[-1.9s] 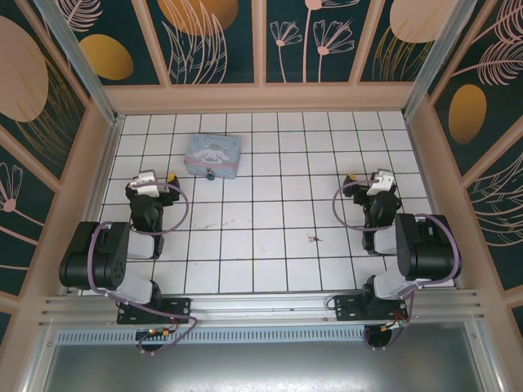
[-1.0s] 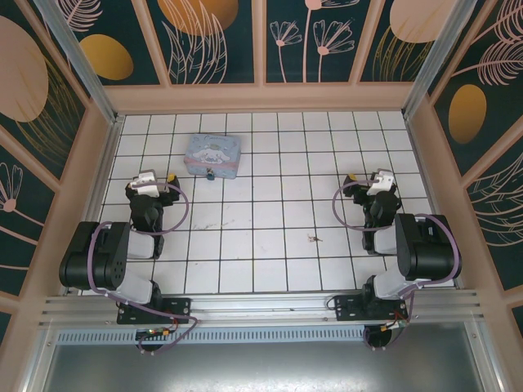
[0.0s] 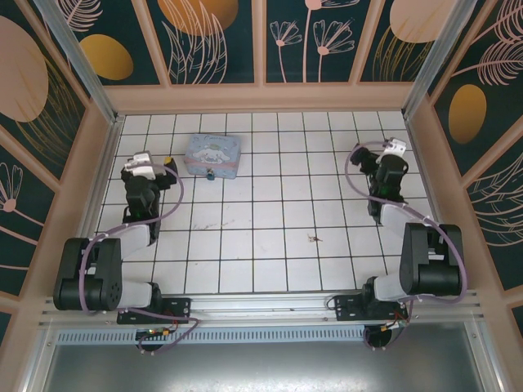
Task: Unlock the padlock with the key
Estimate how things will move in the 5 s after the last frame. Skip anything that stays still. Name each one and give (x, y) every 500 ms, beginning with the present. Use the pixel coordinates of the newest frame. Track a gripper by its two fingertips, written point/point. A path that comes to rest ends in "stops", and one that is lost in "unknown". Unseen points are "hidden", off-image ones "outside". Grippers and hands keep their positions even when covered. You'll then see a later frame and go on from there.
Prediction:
blue cartoon tin box: (212, 156) (212, 156) (215, 158) (228, 168) (242, 178) (254, 185) (260, 186) stops
small teal padlock: (211, 176) (211, 176) (213, 178) (226, 188) (238, 199) (250, 208) (260, 208) stops
robot's left gripper: (136, 164)/(166, 159) (150, 133)/(176, 124) (178, 137)/(198, 127) (208, 155)/(227, 148) (218, 176)/(235, 168) (226, 178)/(243, 170) (233, 185)/(250, 177) (222, 174)/(242, 165) (222, 183)/(240, 172) stops
robot's right gripper: (363, 145)/(389, 155) (345, 154)/(367, 165) (321, 165)/(341, 175) (309, 172)/(328, 183) (290, 171)/(310, 182) (278, 176)/(292, 185) (275, 167)/(289, 178) (295, 169)/(313, 180) (300, 216)/(317, 223) (294, 231)/(312, 236) (297, 237)/(316, 241)

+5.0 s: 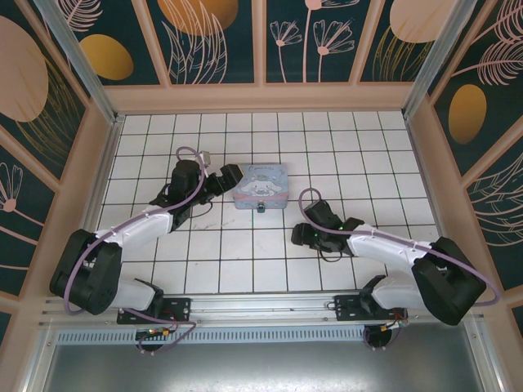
robot's left gripper: (223, 182)/(240, 172) (223, 182)/(240, 171) (223, 182)/(240, 171) (222, 181)/(239, 169) (222, 183)/(239, 171) (222, 184)/(239, 172) (216, 186)/(233, 172) (229, 183)/(241, 168) (236, 173)/(238, 156) (249, 171)/(250, 158) (256, 169)/(256, 159)
robot's right gripper: (297, 237)/(316, 241) (287, 235)/(300, 236) (280, 226)/(296, 228) (287, 232)/(300, 238) (286, 233)/(297, 238) (293, 237)/(293, 237) (292, 234)/(292, 234) (286, 203)/(286, 203) (278, 169)/(278, 170) (271, 166)/(271, 166) (269, 166)/(269, 166)

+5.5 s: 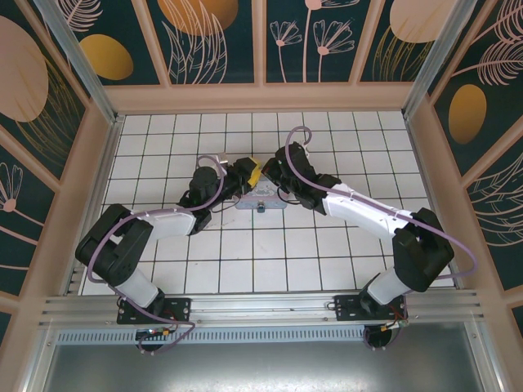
small keys on ring: (261, 176) (261, 176) (261, 176) (262, 175) (269, 170) (272, 173) (278, 172) stops
robot's left gripper: (259, 171)/(259, 163) (259, 169)/(259, 165) (259, 168)/(259, 167) (259, 169)/(259, 169) (265, 165)/(265, 165) (269, 169)/(270, 169) (278, 167)/(278, 167) stops
robot's right gripper: (269, 165)/(269, 166) (269, 165)/(269, 165) (269, 166)/(269, 166) (267, 156)/(288, 173) (282, 153)/(307, 167) (286, 157)/(306, 168) (282, 167)/(299, 174) (292, 176)/(297, 177) (287, 169)/(291, 170) (283, 169)/(287, 170) (279, 173)/(280, 173)

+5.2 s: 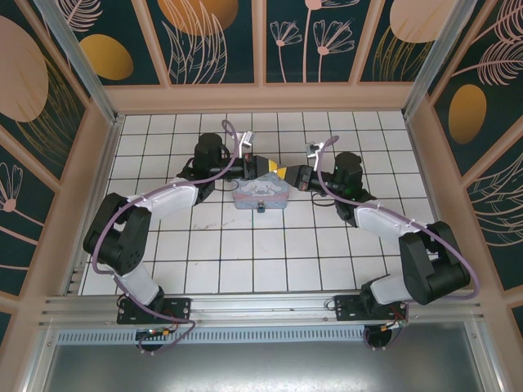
small keys on ring: (276, 171) (269, 172) (263, 171) (257, 170) (256, 170) (254, 171) (255, 171) (258, 167) (262, 156) (263, 145) (259, 138)
robot's left gripper: (276, 166)/(276, 166) (257, 148)/(262, 139) (246, 168)/(247, 151) (242, 165)/(242, 151) (252, 168)/(252, 156) (256, 166)/(256, 159) (257, 164)/(257, 163) (258, 163)/(258, 162) (263, 146)/(263, 146) (262, 132)/(262, 132) (254, 123)/(254, 123)
robot's right gripper: (279, 171)/(279, 171) (280, 174)/(280, 174) (266, 170)/(266, 170) (262, 167)/(262, 167) (260, 168)/(260, 168) (259, 170)/(259, 170) (259, 169)/(259, 169) (272, 155)/(300, 151) (286, 142)/(314, 149) (297, 143)/(315, 156) (287, 139)/(285, 156)

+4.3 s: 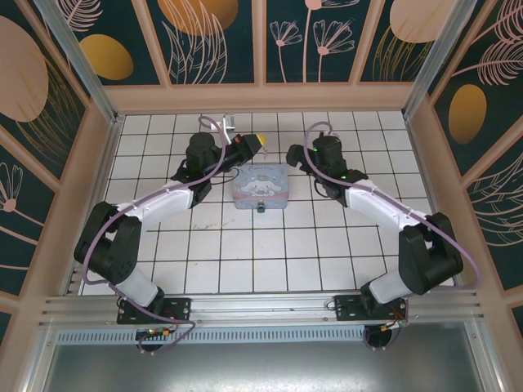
small keys on ring: (265, 149) (260, 137) (257, 138) (257, 140) (257, 140) (257, 141) (257, 141) (257, 141) (257, 140) (256, 140) (261, 141)
robot's left gripper: (263, 139)/(263, 138) (256, 124)/(256, 124) (254, 125)/(254, 125) (254, 129)/(254, 129) stops
robot's right gripper: (294, 152)/(319, 161) (293, 143)/(298, 158) (272, 136)/(268, 153) (266, 131)/(261, 145) (261, 133)/(258, 140) (259, 136)/(259, 136) (262, 134)/(259, 144) (265, 137)/(259, 152) (260, 136)/(254, 152) (258, 135)/(254, 143) (256, 138)/(256, 138)

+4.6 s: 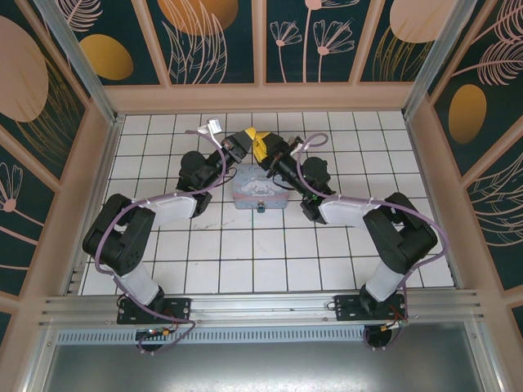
small keys on ring: (256, 140) (262, 142) (268, 144) (270, 147) (265, 152) (262, 154) (260, 154) (260, 154) (262, 155) (264, 149) (265, 147)
robot's left gripper: (253, 130)/(254, 130) (253, 130)/(253, 130) (249, 135)/(254, 131) (255, 139)/(259, 130) (256, 150)/(258, 143) (258, 150)/(259, 144) (259, 149)/(260, 145) (259, 146)/(260, 145) (259, 148)/(260, 147) (261, 138)/(261, 138) (262, 139)/(262, 139)
robot's right gripper: (258, 135)/(255, 141) (257, 138)/(256, 138) (266, 141)/(266, 141) (275, 149)/(275, 149) (269, 152)/(269, 152) (265, 153)/(265, 153) (263, 153)/(263, 154) (262, 154)/(262, 154) (278, 150)/(291, 166) (307, 149)/(333, 162) (313, 160)/(337, 175)

